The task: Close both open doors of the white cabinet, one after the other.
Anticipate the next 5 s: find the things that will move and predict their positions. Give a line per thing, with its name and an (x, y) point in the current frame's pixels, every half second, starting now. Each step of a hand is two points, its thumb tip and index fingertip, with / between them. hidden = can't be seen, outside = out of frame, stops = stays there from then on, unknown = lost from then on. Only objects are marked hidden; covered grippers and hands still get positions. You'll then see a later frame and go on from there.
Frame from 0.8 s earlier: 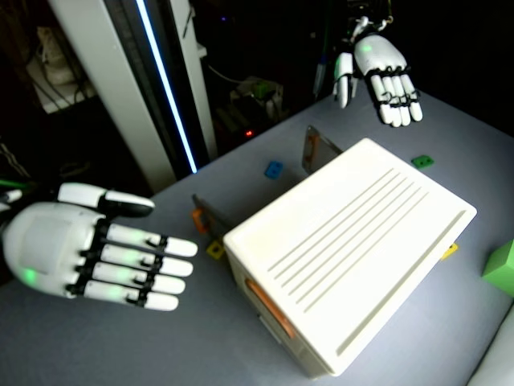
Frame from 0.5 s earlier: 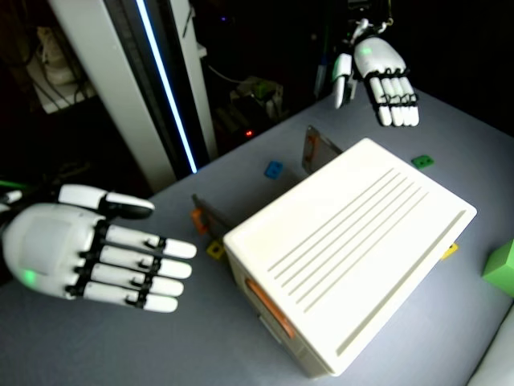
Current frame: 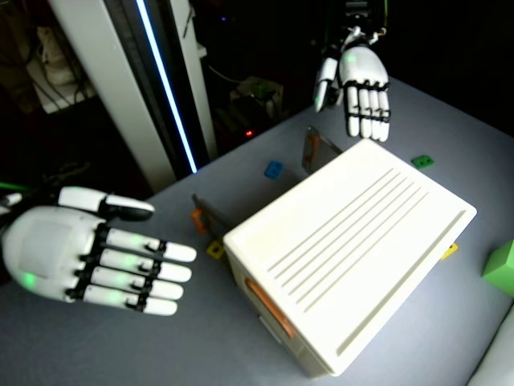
translucent cabinet door with orange handle: (324, 158) (322, 159) (320, 161) (314, 166) (311, 171) hidden hidden hidden hidden hidden hidden
translucent cabinet door with orange handle: (214, 225) (214, 225) (214, 225) (214, 225) (214, 225) (214, 225) (214, 225) (218, 223) (230, 218) (242, 213) hidden
left robot hand: (153, 211)/(195, 255) (154, 212)/(196, 255) (154, 214)/(196, 256) (154, 214)/(196, 256) (154, 213)/(197, 255) (155, 209)/(199, 250) (157, 198)/(203, 236) (165, 182)/(213, 215) (176, 172)/(226, 200) (188, 163)/(240, 185) (186, 167)/(238, 191)
right robot hand: (317, 111)/(353, 136) (308, 113)/(340, 141) (298, 115)/(327, 145) (290, 117)/(317, 149) (282, 120)/(308, 155) (280, 122)/(303, 158) (288, 118)/(315, 152) (306, 115)/(340, 145) (311, 114)/(349, 141) (316, 112)/(358, 137) (318, 111)/(361, 136)

